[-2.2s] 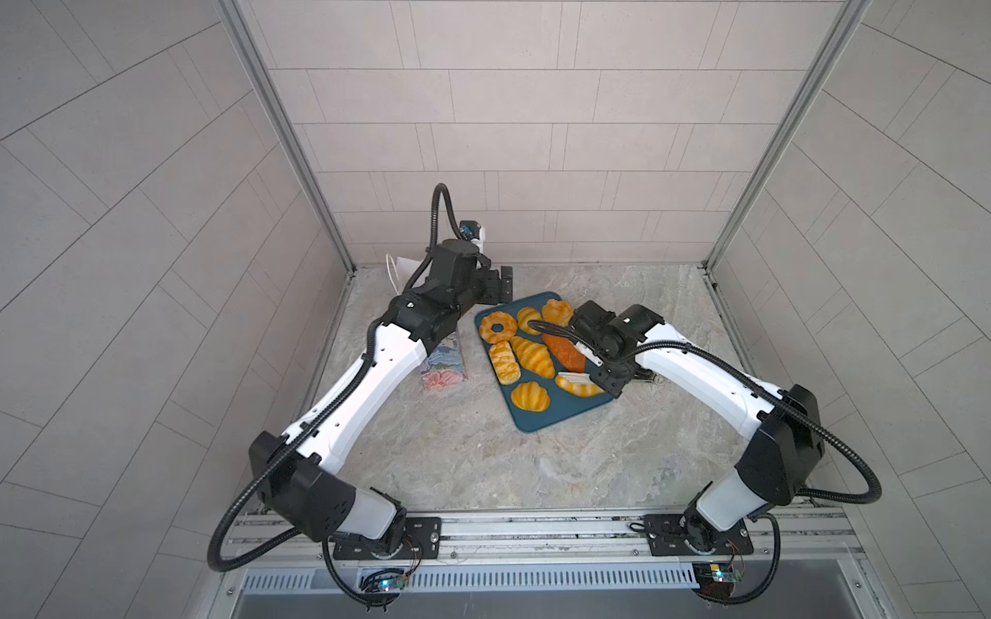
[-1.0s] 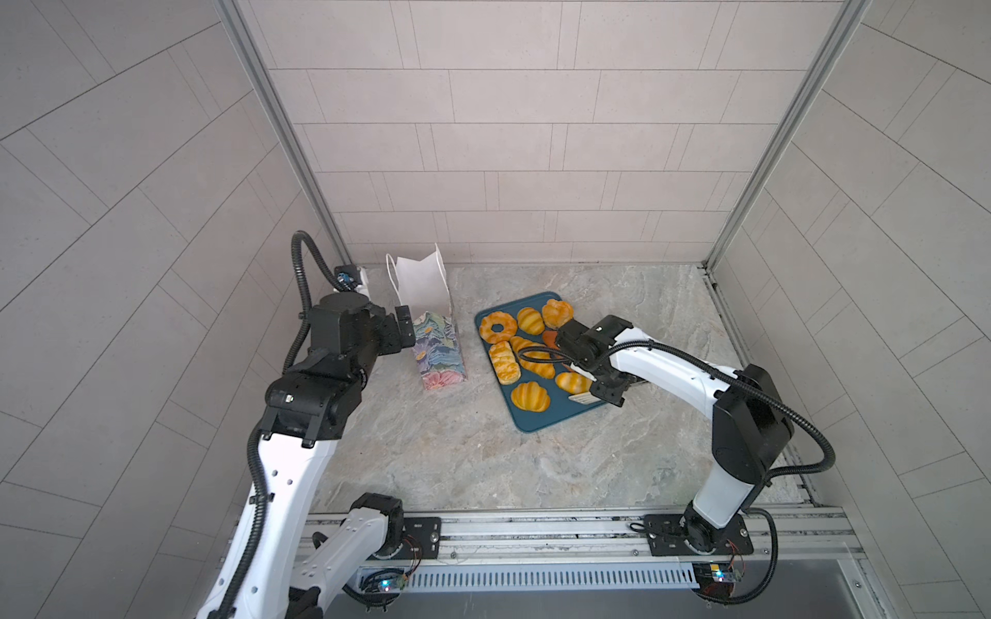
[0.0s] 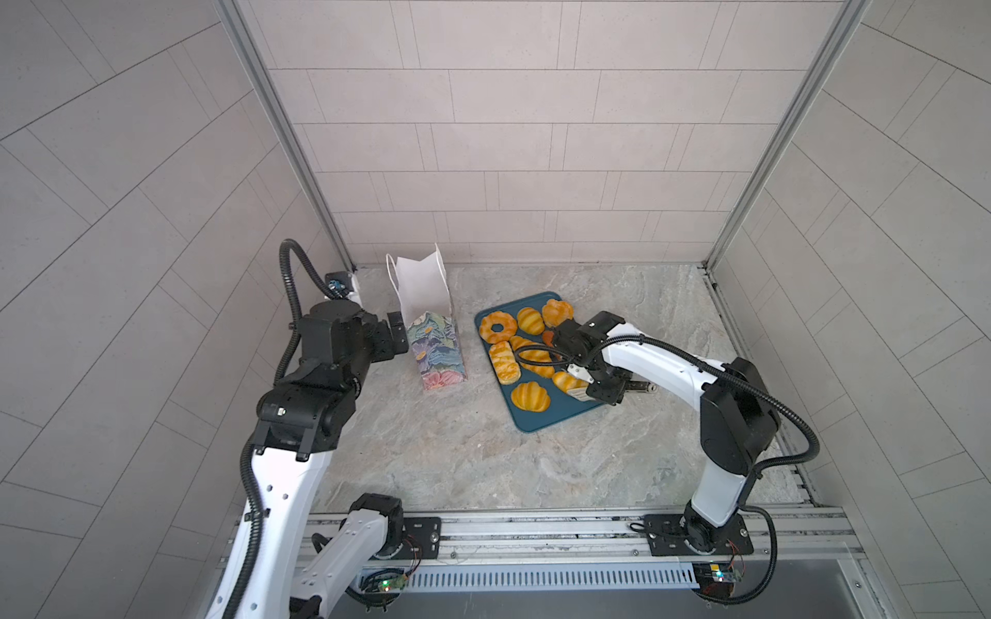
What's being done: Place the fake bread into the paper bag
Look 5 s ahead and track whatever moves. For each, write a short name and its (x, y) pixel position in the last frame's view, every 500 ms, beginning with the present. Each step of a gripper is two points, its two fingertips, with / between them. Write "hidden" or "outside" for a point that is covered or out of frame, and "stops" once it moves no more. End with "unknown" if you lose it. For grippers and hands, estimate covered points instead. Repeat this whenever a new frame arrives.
long yellow baguette: (576, 382) (571, 382) (569, 379) (559, 363) (525, 331) (480, 297) (439, 275) (420, 274) (424, 277) (426, 280) hidden
white-tipped tongs: (607, 382) (606, 383) (606, 382) (598, 370) (571, 350) (534, 327) (494, 308) (471, 308) (473, 310) stops
right gripper: (598, 392)/(602, 374) (596, 390)/(601, 374) (596, 387)/(602, 373) (592, 374)/(598, 361) (569, 352)/(577, 340) (534, 331)/(542, 318) (494, 314)/(503, 300) (469, 313)/(478, 299) (469, 315)/(480, 299) stops

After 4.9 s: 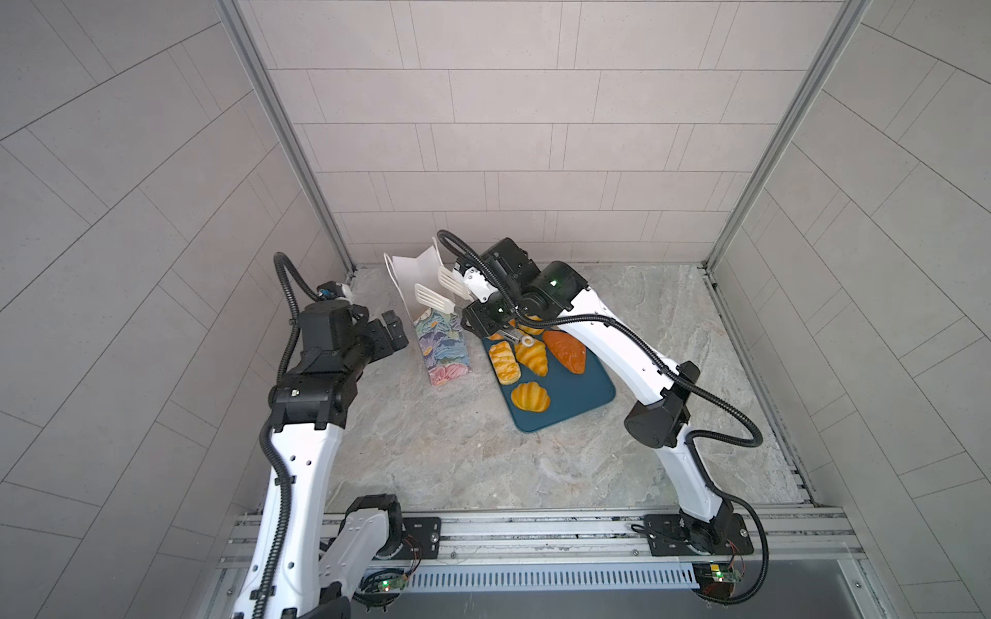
round ridged yellow bun: (530, 398) (530, 398) (530, 398) (530, 398) (530, 398) (529, 397) (525, 394) (524, 386) (512, 367) (488, 339) (457, 305)
white-tipped tongs: (474, 309) (506, 309) (560, 359) (569, 395) (567, 412) (562, 411) (563, 412) (566, 409) (557, 396) (539, 374) (509, 344)
right gripper: (468, 317)/(482, 299) (497, 316)/(513, 297) (553, 365)/(567, 346) (561, 403)/(573, 383) (559, 421)/(569, 401) (554, 417)/(563, 400) (555, 415)/(563, 402) (560, 410)/(568, 398) (554, 397)/(562, 385) (535, 375)/(545, 363) (505, 347)/(516, 334)

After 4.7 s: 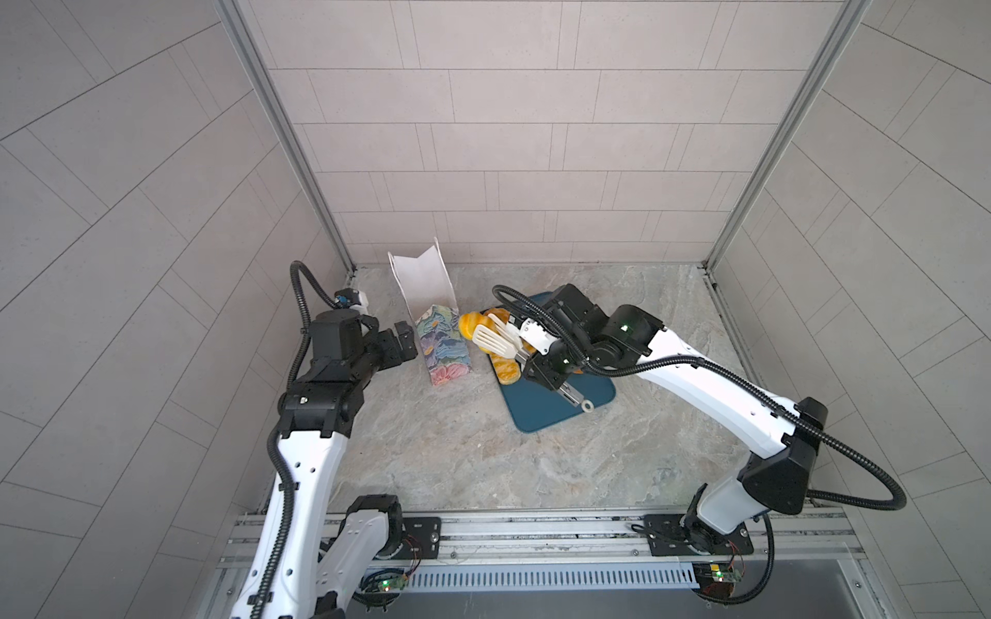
round ridged yellow bun: (477, 327) (443, 291) (427, 274) (426, 271) (425, 278) (426, 281) (425, 304) hidden hidden hidden hidden
white-tipped tongs: (531, 364) (494, 331) (472, 316) (471, 313) (470, 313) (471, 311) (473, 307) (492, 308) (522, 327) (545, 360) (536, 384)
left gripper: (403, 322)/(412, 354) (403, 322)/(412, 354) (403, 322)/(412, 354) (403, 322)/(412, 354) (403, 322)/(412, 355) (404, 323)/(413, 356) (404, 323)/(413, 356) (405, 325)/(413, 357) (408, 327)/(416, 359) (412, 330)/(420, 362) (420, 333)/(426, 365)
right gripper: (526, 365)/(537, 353) (491, 334)/(502, 322) (471, 319)/(482, 306) (468, 317)/(478, 305) (466, 318)/(477, 304) (465, 317)/(478, 302) (468, 315)/(482, 297) (485, 315)/(500, 297) (512, 334)/(528, 317) (533, 365)/(548, 350) (522, 385)/(539, 373)

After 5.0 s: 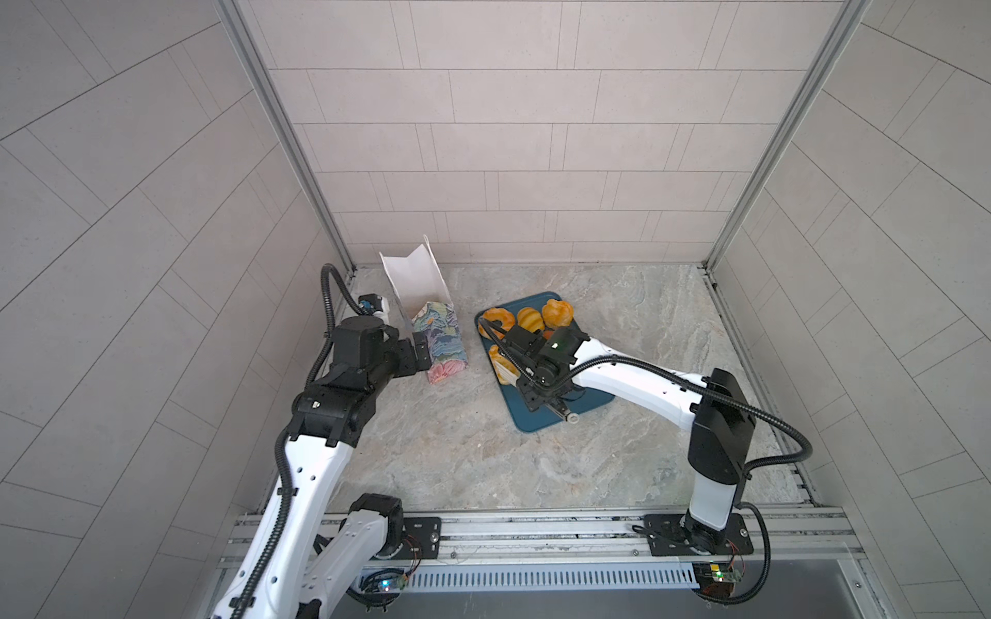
striped oblong bread: (505, 362) (505, 362) hidden hidden hidden hidden hidden (508, 359) (505, 347) (499, 330) (489, 308)
white-tipped tongs: (536, 384) (530, 388) (525, 388) (525, 388) (525, 388) (525, 390) (526, 393) (536, 395) (537, 387) (539, 376) (537, 359)
left gripper: (420, 333)/(426, 365) (418, 336)/(424, 368) (417, 337)/(423, 370) (417, 338)/(423, 370) (417, 339)/(423, 371) (415, 340)/(421, 373) (413, 340)/(421, 373) (412, 337)/(420, 370) (410, 334)/(420, 367) (406, 330)/(417, 361) (404, 319)/(418, 350)
right gripper: (522, 385)/(539, 373) (516, 390)/(534, 379) (513, 390)/(531, 381) (513, 390)/(531, 381) (514, 390)/(531, 381) (515, 390)/(531, 382) (517, 392)/(533, 384) (526, 392)/(540, 384) (530, 385)/(543, 378) (533, 376)/(545, 367) (533, 361)/(545, 351)

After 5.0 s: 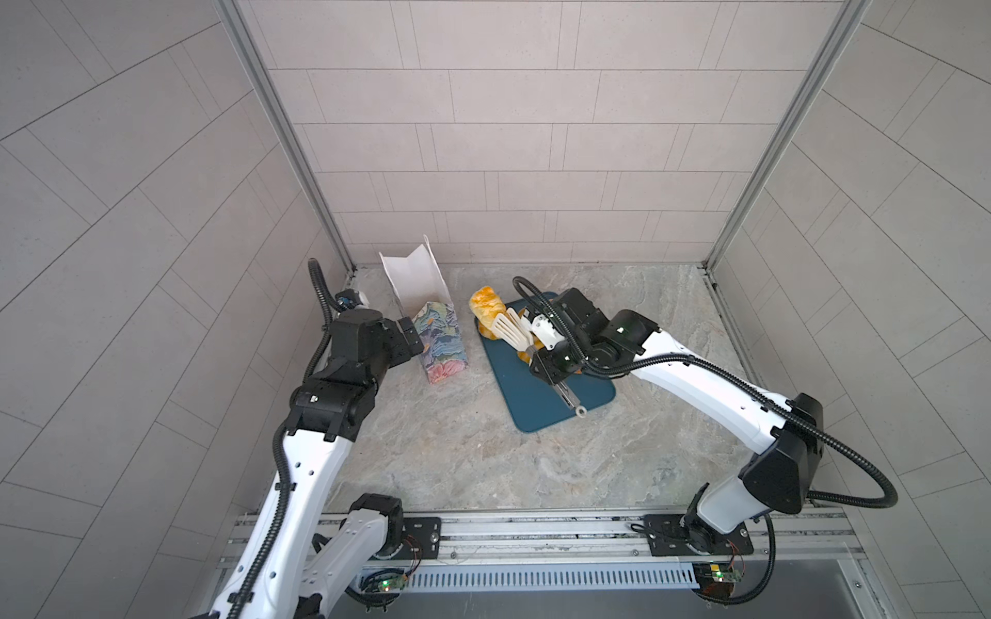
striped oblong bread: (489, 308) (478, 288) (445, 270) (420, 267) (415, 269) (418, 296) hidden hidden hidden hidden hidden
white-tipped tongs: (537, 359) (528, 343) (498, 325) (474, 318) (465, 317) (465, 312) (469, 311) (509, 317) (570, 341) (593, 363) (585, 376)
left gripper: (404, 319)/(418, 350) (400, 313)/(414, 344) (396, 313)/(412, 344) (396, 314)/(411, 345) (399, 317)/(413, 348) (401, 319)/(413, 351) (403, 321)/(415, 353) (408, 326)/(417, 358) (421, 330)/(428, 363) (430, 333)/(436, 365) (429, 333)/(435, 365)
right gripper: (533, 361)/(545, 351) (524, 344)/(536, 335) (495, 328)/(508, 319) (471, 321)/(483, 312) (461, 320)/(473, 310) (457, 318)/(472, 304) (463, 317)/(479, 301) (501, 323)/(517, 306) (560, 345)/(576, 329) (582, 366)/(598, 353) (573, 378)/(590, 367)

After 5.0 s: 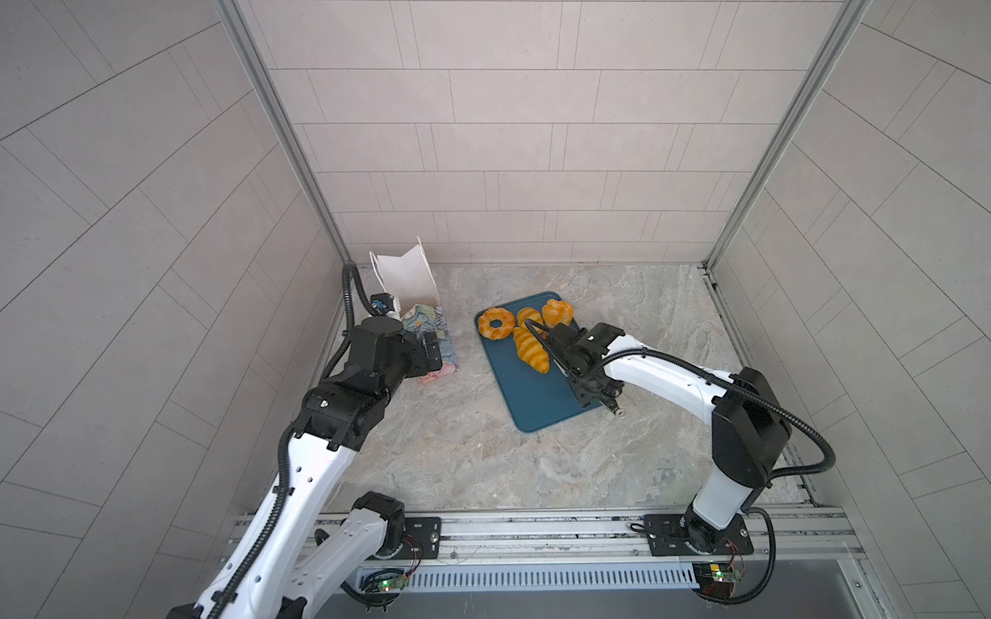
reddish-brown triangular pastry: hidden hidden hidden hidden (562, 344) (542, 334) (517, 321) (515, 318) stops
white-tipped tongs: (585, 376) (581, 378) (578, 379) (583, 381) (591, 380) (577, 373) (557, 366) stops
left gripper: (429, 333)/(435, 365) (426, 334)/(432, 368) (424, 336)/(429, 370) (422, 339)/(427, 371) (416, 338)/(424, 371) (407, 330)/(418, 362) (397, 317)/(409, 347) (391, 298)/(403, 327) (390, 290)/(402, 317) stops
right gripper: (573, 378)/(590, 367) (570, 378)/(586, 368) (567, 379)/(583, 370) (574, 381)/(588, 371) (581, 380)/(595, 371) (567, 372)/(581, 362) (550, 366)/(562, 357) (549, 364)/(561, 355) stops

